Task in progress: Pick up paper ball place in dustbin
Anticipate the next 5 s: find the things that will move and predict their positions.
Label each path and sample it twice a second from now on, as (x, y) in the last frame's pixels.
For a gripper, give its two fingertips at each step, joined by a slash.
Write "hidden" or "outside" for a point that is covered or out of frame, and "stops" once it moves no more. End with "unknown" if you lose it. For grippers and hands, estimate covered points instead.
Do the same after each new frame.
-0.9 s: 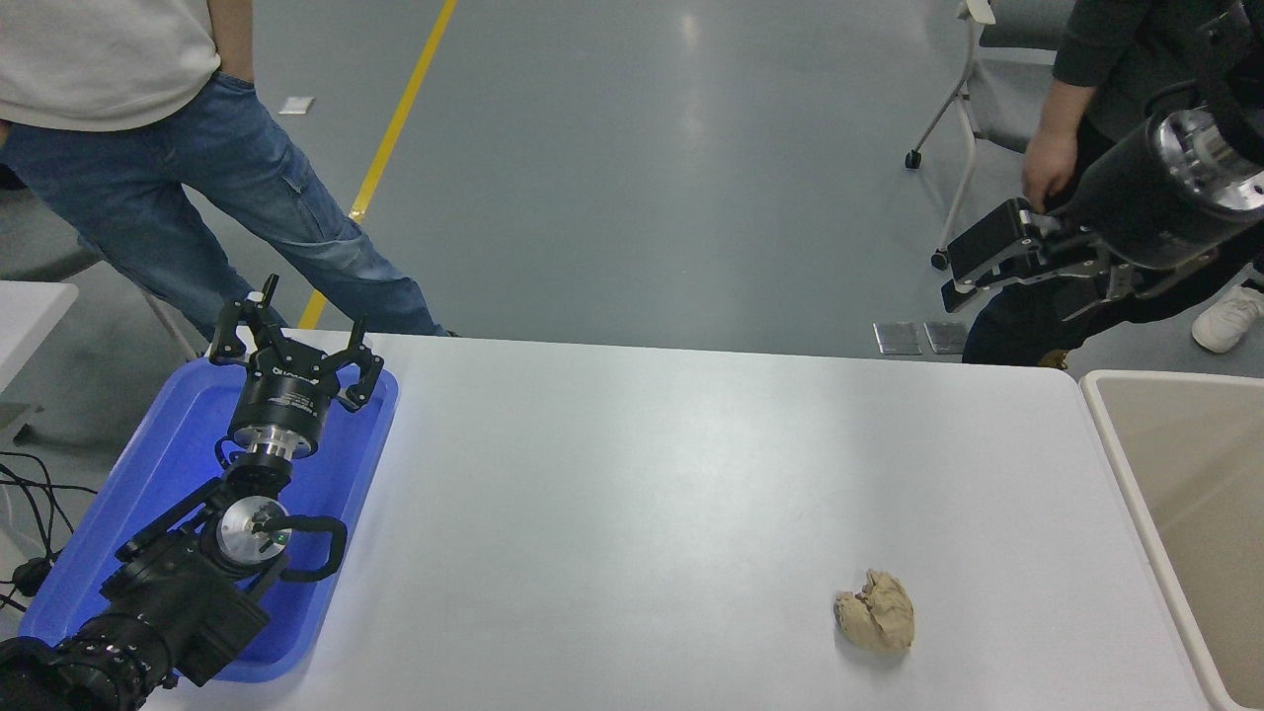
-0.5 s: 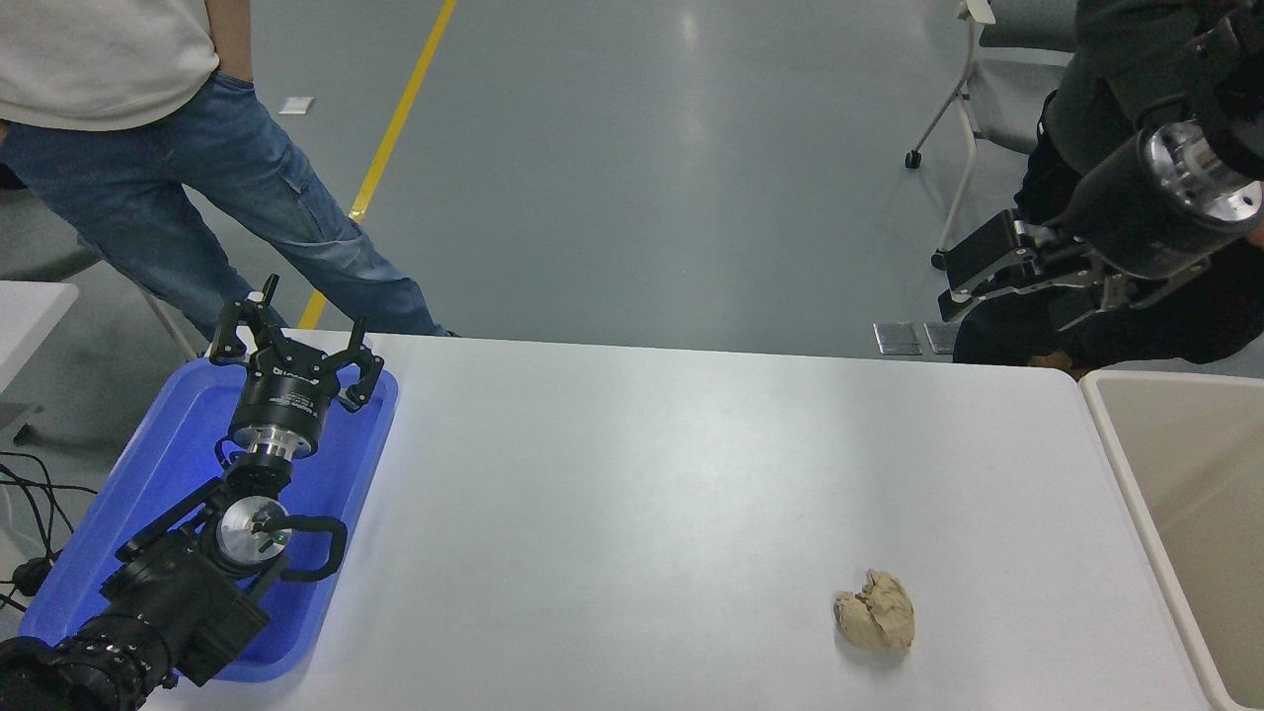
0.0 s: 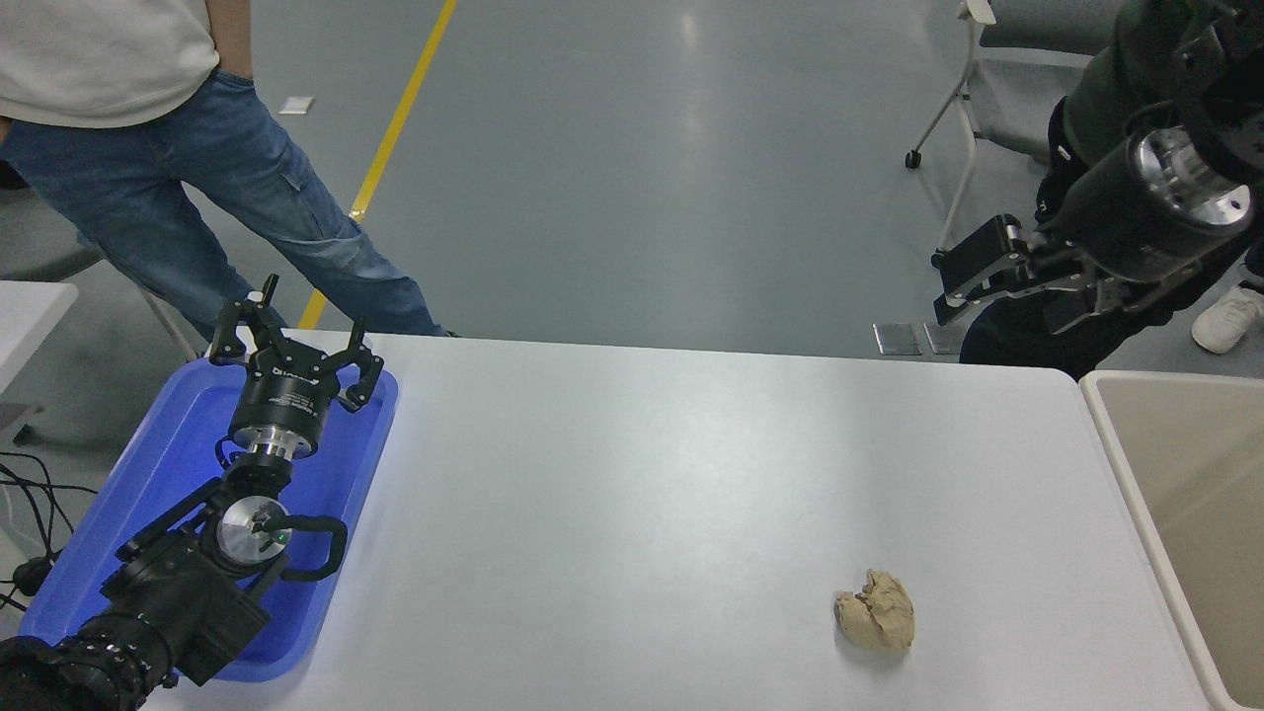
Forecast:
crumpled brown paper ball: (875, 614) (875, 614) (875, 614) (875, 614) (875, 614) (875, 614) (875, 614) (875, 614) (877, 620) (885, 601) (928, 516)
robot's right gripper: (949, 312)/(1050, 318) (927, 316)/(1024, 322) (927, 298)/(1023, 307) (928, 308)/(1022, 320) (919, 428)/(1008, 440) (885, 502)/(967, 516) (864, 556)/(942, 569) (856, 581)/(932, 595) (861, 600)/(897, 605) (872, 593)/(872, 593) (923, 497)/(923, 497)

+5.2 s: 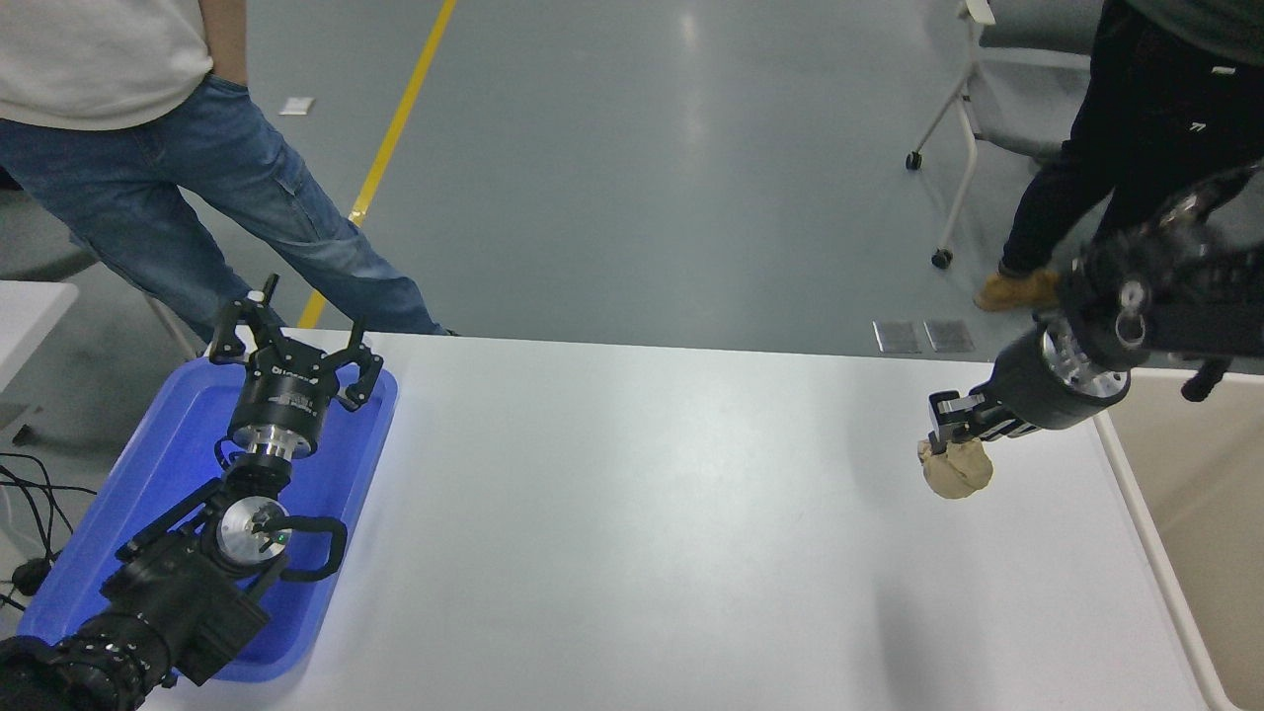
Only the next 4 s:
crumpled brown paper ball: (956, 466) (1003, 319) (1050, 282) (1171, 282) hidden hidden hidden hidden hidden
robot's right gripper: (953, 426)/(953, 426) (997, 281)/(997, 281) (1028, 246)/(1028, 246) (1224, 263)/(1224, 263) outside outside outside outside (1242, 201)/(1260, 279)

